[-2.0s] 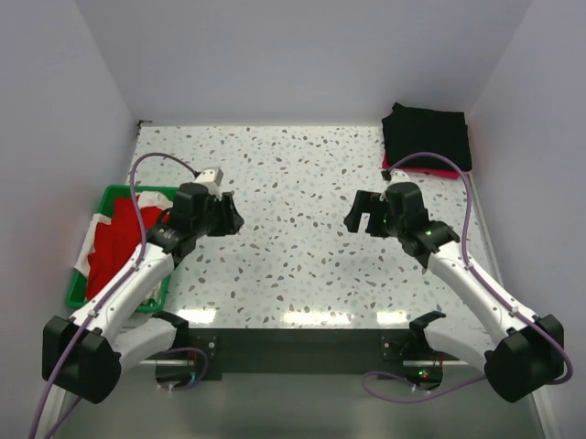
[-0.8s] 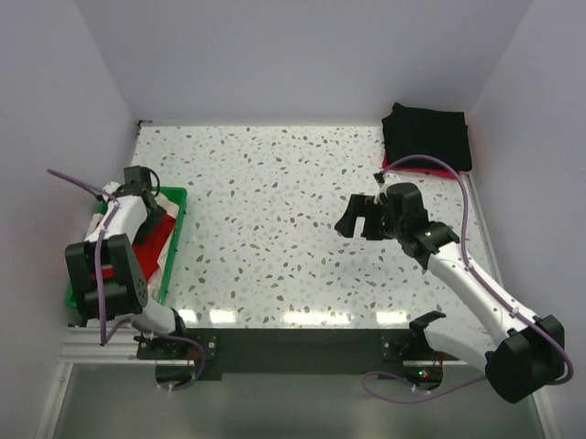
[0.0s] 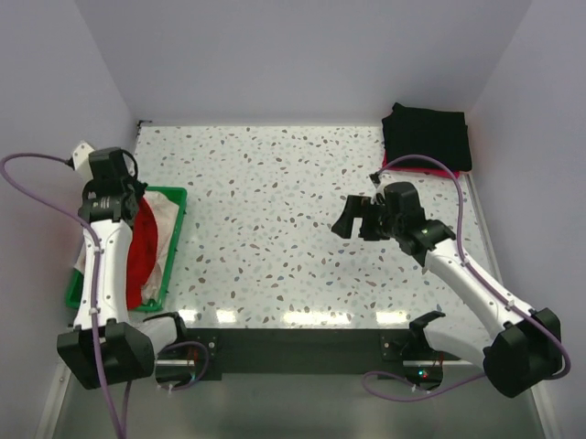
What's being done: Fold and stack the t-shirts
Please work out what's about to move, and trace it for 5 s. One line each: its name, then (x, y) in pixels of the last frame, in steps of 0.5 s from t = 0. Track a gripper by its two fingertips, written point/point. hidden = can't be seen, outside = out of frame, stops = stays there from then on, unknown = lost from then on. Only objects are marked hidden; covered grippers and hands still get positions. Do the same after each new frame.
red t-shirt: (126, 245) (218, 161) (267, 180) (266, 216) (266, 216) (266, 216) (268, 215) (280, 215) (294, 214) (302, 211) (287, 178)
robot's left gripper: (133, 189)/(133, 189) (193, 107)/(193, 107) (253, 143)/(254, 143) (235, 204)/(250, 200) (236, 248)/(251, 243) (226, 264)/(246, 255) (234, 241)/(234, 241) (215, 223)/(229, 216) (225, 249)/(246, 239) (240, 214)/(240, 214) (190, 149)/(190, 149)
robot's right gripper: (333, 228)/(359, 229) (334, 221)/(361, 222) (336, 213)/(364, 216) (316, 234)/(339, 234) (281, 239)/(300, 238) (274, 235)/(286, 235) (289, 220)/(289, 220) (335, 193)/(335, 193) (339, 177)/(339, 177) (351, 166)/(351, 166) (401, 150)/(401, 150)

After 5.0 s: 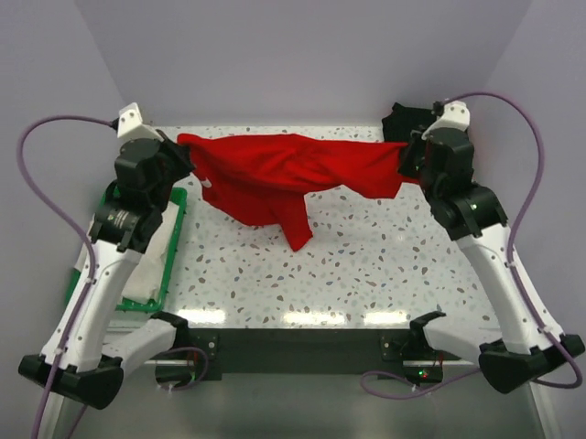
red t-shirt: (286, 176) (274, 185) (261, 200) (258, 203) (259, 202) (261, 199) (274, 191) (275, 189) stops
robot's left gripper: (185, 148)/(185, 148) (153, 125)/(153, 125) (210, 141)/(231, 134) (198, 213)/(215, 203) (214, 251)/(226, 244) (219, 254)/(219, 254) (223, 257)/(223, 257) (226, 270)/(226, 270) (237, 245)/(253, 241) (254, 245)/(270, 245) (258, 244)/(258, 244)
robot's right gripper: (405, 149)/(405, 149) (429, 155)/(429, 155) (381, 166)/(411, 175) (344, 225)/(370, 229) (353, 203)/(371, 209) (361, 187)/(361, 187) (375, 125)/(375, 125) (375, 111)/(375, 111) (368, 112)/(386, 117) (365, 180)/(384, 185) (363, 198)/(380, 202)

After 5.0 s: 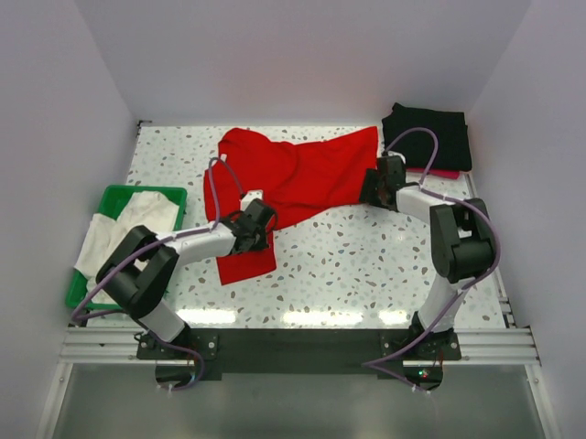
red t-shirt: (279, 188) (279, 188) (283, 193) (287, 193) (287, 193) (287, 193) (287, 194) (293, 199) (301, 205) stops
robot's left gripper: (259, 243)/(259, 243) (251, 246)/(251, 246) (241, 239)/(241, 239) (241, 239)/(241, 239) (253, 251)/(268, 250) (254, 252)/(268, 252) (260, 248)/(260, 248) (250, 240)/(250, 240) (239, 247)/(257, 246) (214, 255)/(231, 248) (210, 250)/(225, 241)
robot's right gripper: (363, 198)/(380, 202) (370, 197)/(370, 197) (384, 166)/(384, 166) (372, 174)/(389, 177) (387, 199)/(405, 203) (381, 192)/(395, 196) (385, 192)/(385, 192) (402, 197)/(403, 197) (392, 235)/(409, 243) (386, 249)/(402, 258) (383, 257)/(398, 266)

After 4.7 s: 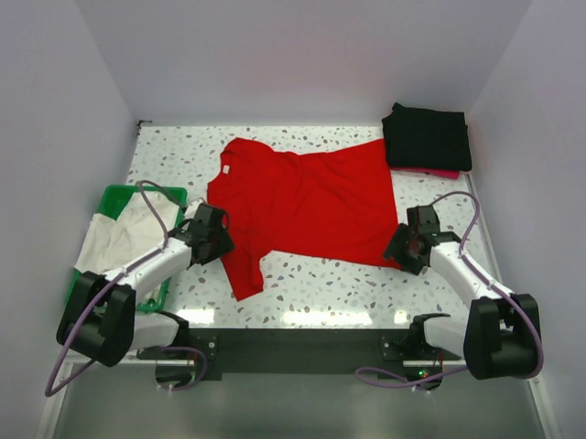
red t-shirt: (302, 207) (302, 207) (302, 207) (302, 208) (299, 208) (294, 196) (294, 191) (286, 161) (274, 115) (274, 99) (285, 181)
robot's left gripper: (213, 255)/(229, 247) (208, 241)/(222, 232) (217, 230)/(218, 229) (214, 227)/(214, 227) (210, 226)/(211, 226) (198, 180)/(198, 180) (150, 138)/(150, 138) (169, 99)/(169, 99) (160, 14)/(160, 13) (170, 75)/(170, 75) (206, 221)/(206, 221)
robot's right gripper: (384, 258)/(400, 267) (382, 256)/(397, 266) (381, 256)/(395, 265) (388, 260)/(403, 270) (392, 260)/(392, 260) (410, 193)/(410, 193) (452, 152)/(452, 152) (437, 110)/(437, 110) (410, 43)/(410, 43) (409, 101)/(409, 101) (396, 210)/(396, 210)

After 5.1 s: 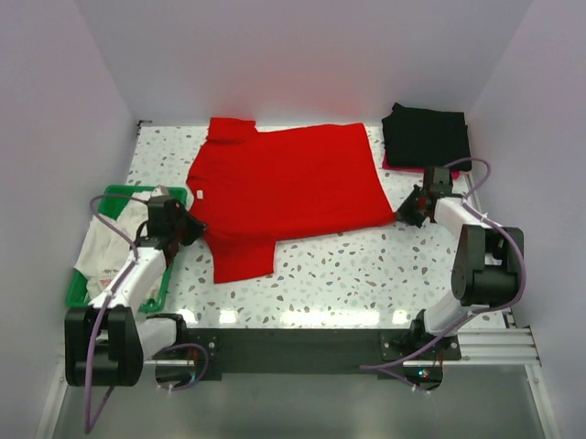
red t-shirt: (284, 189) (291, 202) (292, 203) (289, 197) (288, 193) (287, 191) (287, 191) (287, 191) (288, 192) (290, 193) (293, 206)
robot's left gripper: (205, 225)/(205, 225) (204, 252)/(204, 252) (205, 249)/(205, 249) (207, 222)/(207, 222) (207, 213)/(207, 213) (206, 210)/(207, 210) (190, 215)/(206, 199) (190, 242)/(204, 227) (193, 246)/(202, 236) (196, 238)/(196, 238) (193, 252)/(193, 252)
robot's right gripper: (396, 218)/(396, 218) (411, 248)/(411, 248) (410, 242)/(410, 242) (404, 206)/(404, 206) (397, 198)/(397, 198) (393, 194)/(394, 195) (388, 193)/(403, 203) (388, 215)/(401, 225) (387, 219)/(395, 226) (394, 219)/(394, 219) (409, 238)/(409, 238)

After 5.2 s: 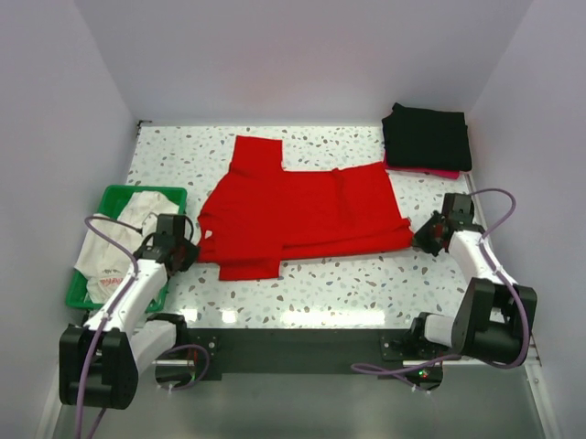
robot's left gripper: (194, 256)/(194, 256) (193, 258)/(193, 258) (189, 268)/(203, 253) (202, 269)/(218, 255) (212, 287)/(228, 275) (221, 285)/(222, 284) (224, 276)/(224, 276) (229, 250)/(229, 250) (227, 223)/(227, 223) (233, 207)/(233, 207) (231, 201)/(231, 201)
robot's right gripper: (413, 243)/(413, 243) (412, 255)/(412, 255) (408, 252)/(416, 260) (353, 255)/(367, 258) (294, 280)/(308, 277) (271, 287)/(284, 283) (266, 274)/(267, 273) (265, 251)/(265, 251) (274, 229)/(274, 229) (269, 212)/(269, 212) (272, 209)/(274, 209)

